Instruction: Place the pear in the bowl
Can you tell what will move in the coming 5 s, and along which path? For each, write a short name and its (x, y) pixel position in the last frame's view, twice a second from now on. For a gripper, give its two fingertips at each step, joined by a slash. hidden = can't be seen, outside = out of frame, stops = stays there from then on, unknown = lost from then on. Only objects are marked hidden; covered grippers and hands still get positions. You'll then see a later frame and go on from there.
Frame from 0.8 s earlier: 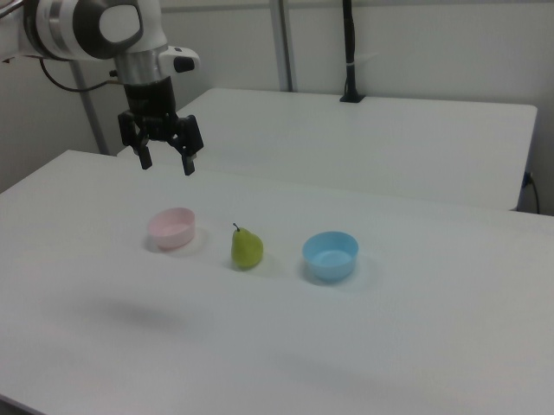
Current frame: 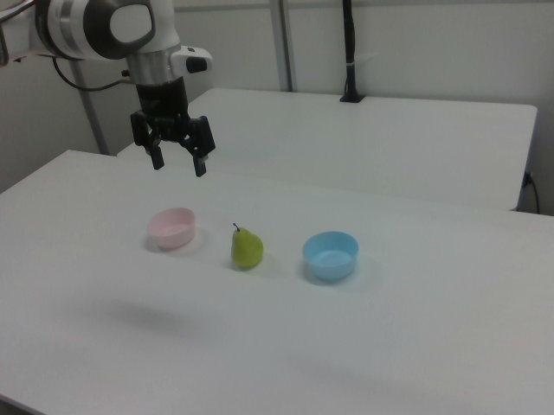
green pear: (247, 248) (247, 248) (247, 248) (247, 248) (247, 248) (247, 248) (247, 248) (247, 248) (243, 243) (224, 217) (204, 192)
gripper: (201, 175)/(163, 168) (208, 168)/(170, 162) (213, 166)/(175, 160) (216, 167)/(178, 161) (217, 167)/(179, 160) (220, 166)/(182, 160) (238, 184)/(202, 178) (254, 228)/(218, 225) (262, 245)/(232, 244) (258, 241)/(238, 240) (231, 186)/(211, 185)

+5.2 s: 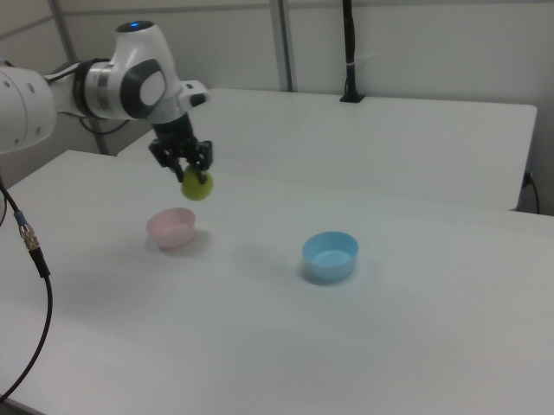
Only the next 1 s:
green pear: (197, 182) (183, 198) (169, 215)
gripper: (205, 182)/(185, 181) (169, 209)/(150, 208) (175, 214)/(151, 213)

